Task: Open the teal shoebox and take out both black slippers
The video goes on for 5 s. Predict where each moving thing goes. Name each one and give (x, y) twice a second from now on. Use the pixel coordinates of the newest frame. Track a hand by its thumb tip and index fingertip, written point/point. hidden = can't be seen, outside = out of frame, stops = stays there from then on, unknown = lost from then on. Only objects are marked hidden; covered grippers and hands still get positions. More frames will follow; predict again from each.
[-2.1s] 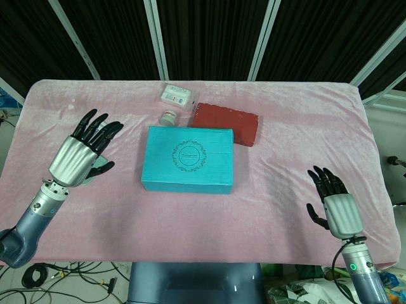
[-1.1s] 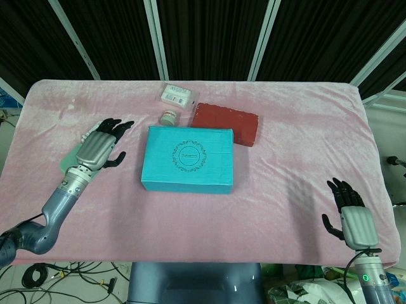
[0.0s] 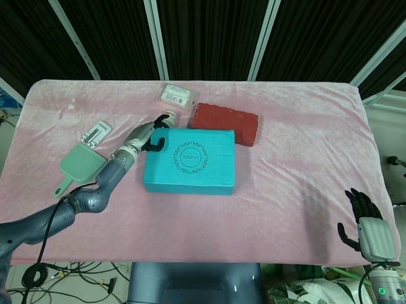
teal shoebox: (190, 161) (195, 168) (195, 168) (195, 168) (197, 169) (206, 168) (209, 165) (209, 149) (203, 143) (195, 135) (192, 136)
left robot hand: (163, 139)/(169, 116) (157, 149)/(164, 122) (145, 158)/(153, 117) (142, 171)/(158, 138) (152, 173)/(167, 145) (158, 167)/(170, 148) (159, 161)/(166, 139) (159, 147)/(160, 130) (164, 144)/(148, 135) (164, 144)/(153, 134) (150, 150)/(140, 132)
right robot hand: (339, 224)/(346, 191) (335, 223)/(341, 191) (334, 223)/(340, 191) (334, 224)/(339, 191) (336, 224)/(341, 192) (335, 225)/(341, 193) (333, 226)/(338, 193) (333, 228)/(338, 195) stops

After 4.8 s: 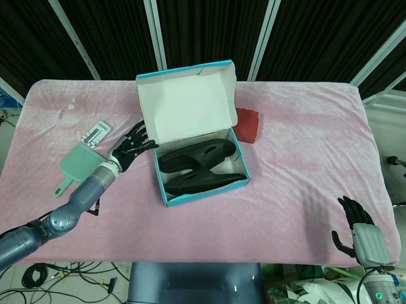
teal shoebox: (192, 134) (193, 138) (193, 138) (193, 138) (193, 138) (193, 138) (193, 138) (192, 140) (193, 134) (180, 142) (183, 141)
black slipper: (198, 156) (197, 156) (197, 156) (197, 156) (197, 156) (198, 156) (198, 156) (196, 157) (197, 150) (189, 156) (190, 152)
left robot hand: (158, 146)/(147, 134) (139, 156)/(129, 129) (124, 157)/(115, 123) (161, 150)/(160, 121) (190, 148)/(195, 122) (202, 151)/(209, 128) (205, 154)/(212, 131) (204, 156)/(211, 140) (203, 149)/(213, 136) (192, 155)/(200, 137) (198, 152)/(207, 135)
right robot hand: (334, 231)/(338, 199) (330, 229)/(334, 196) (328, 228)/(332, 195) (332, 231)/(336, 198) (335, 233)/(341, 200) (339, 233)/(345, 201) (342, 234)/(348, 201) stops

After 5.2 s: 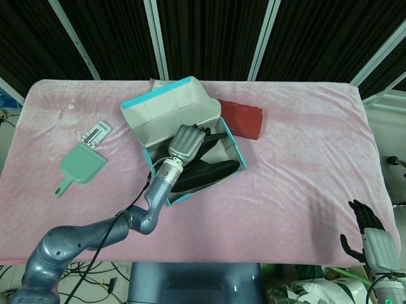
teal shoebox: (184, 141) (194, 140) (201, 141) (203, 142) (207, 142) (212, 142) (214, 143) (207, 146) stops
black slipper: (191, 151) (197, 152) (203, 157) (206, 159) (210, 161) (215, 163) (217, 163) (212, 168) (209, 167) (210, 158) (199, 141)
black slipper: (199, 175) (201, 178) (206, 182) (208, 185) (210, 187) (211, 187) (212, 187) (207, 194) (209, 193) (212, 191) (211, 191)
red brick: (230, 118) (251, 125) (259, 128) (260, 129) (262, 129) (266, 131) stops
left robot hand: (200, 151)/(209, 134) (208, 153)/(220, 140) (213, 156)/(225, 143) (215, 158)/(227, 145) (217, 161)/(230, 146) (220, 166)/(233, 148) (219, 165)/(233, 147) (211, 170)/(226, 150) (207, 168)/(222, 148) (204, 158)/(219, 136) (187, 148)/(200, 120)
right robot hand: (342, 235)/(349, 202) (323, 227)/(324, 196) (281, 215)/(268, 189) (257, 214)/(243, 191) (252, 214)/(238, 191) (251, 214)/(238, 188) (251, 213)/(238, 187) (252, 212)/(240, 186) (254, 209)/(243, 182) stops

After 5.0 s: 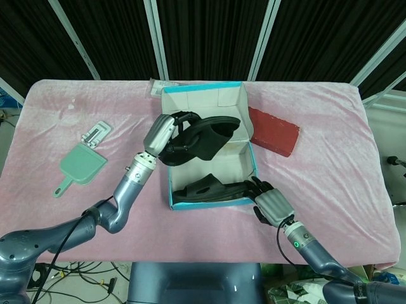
black slipper: (199, 141) (160, 135) (101, 146) (98, 152) (113, 170) (120, 178) stops
black slipper: (211, 191) (210, 188) (211, 186) (211, 186) (211, 186) (211, 186) (211, 187) (208, 185) (202, 181) (214, 166) (260, 162)
left robot hand: (187, 148)/(200, 120) (148, 144)/(156, 114) (96, 151)/(98, 124) (96, 153)/(96, 121) (91, 161)/(80, 117) (80, 172)/(62, 125) (75, 178)/(56, 132) (74, 179)/(55, 135) (75, 180)/(56, 136) (74, 181)/(55, 137) (65, 182)/(43, 137)
right robot hand: (255, 207)/(244, 182) (253, 207)/(241, 188) (254, 203)/(245, 177) (258, 197)/(246, 164) (240, 192)/(224, 161) (231, 190)/(213, 162) (232, 190)/(217, 168) (230, 188)/(218, 170) (226, 185)/(217, 169) (238, 172)/(234, 156) (285, 171)/(282, 155)

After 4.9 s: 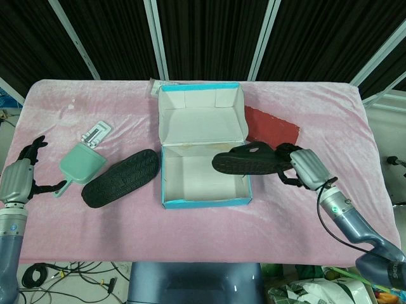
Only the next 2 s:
black slipper: (253, 160) (287, 172) (303, 167) (312, 164) (313, 162)
left robot hand: (66, 181)/(44, 136) (62, 185)/(39, 140) (60, 190)/(37, 145) (51, 201)/(29, 157) (41, 212)/(18, 168)
right robot hand: (278, 169)/(275, 153) (312, 179)/(308, 165) (320, 181)/(315, 161) (327, 193)/(324, 162) (344, 201)/(346, 167)

